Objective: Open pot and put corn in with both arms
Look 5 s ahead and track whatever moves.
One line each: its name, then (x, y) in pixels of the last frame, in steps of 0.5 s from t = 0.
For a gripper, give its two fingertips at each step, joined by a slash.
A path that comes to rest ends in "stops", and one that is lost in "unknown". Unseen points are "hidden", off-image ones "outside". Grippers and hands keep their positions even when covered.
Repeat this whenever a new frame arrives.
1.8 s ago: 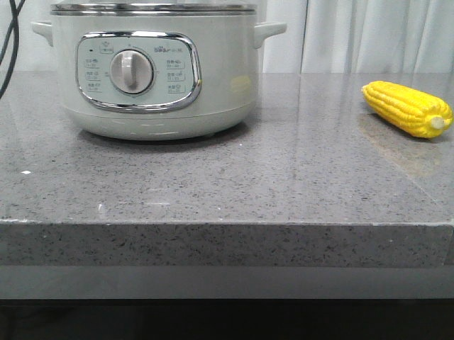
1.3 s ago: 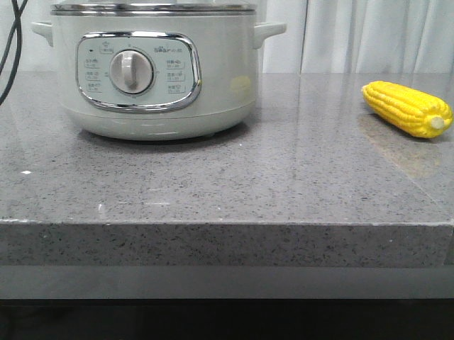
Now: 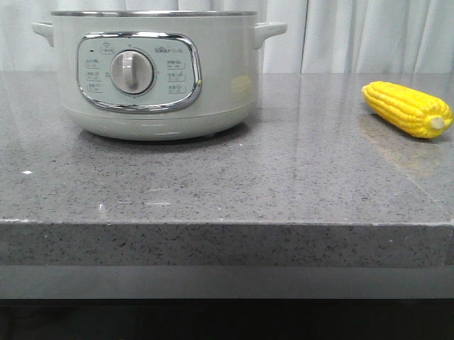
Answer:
yellow corn cob: (406, 109) (406, 109) (406, 109) (406, 109) (406, 109) (405, 109) (409, 93) hidden hidden (186, 1) (178, 6)
robot's right gripper: outside outside outside outside (407, 70)/outside (389, 102)/(428, 101) (394, 95)/(427, 94) outside outside outside outside

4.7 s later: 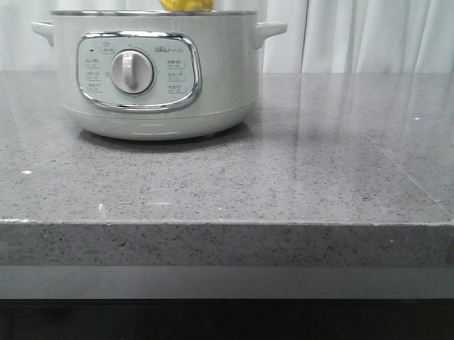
yellow corn cob: (186, 1) (171, 10) hidden hidden hidden hidden hidden hidden hidden hidden hidden
robot's right gripper: outside outside/(195, 5) (164, 10)/(197, 15) (162, 15)/(204, 21) outside outside outside outside stops

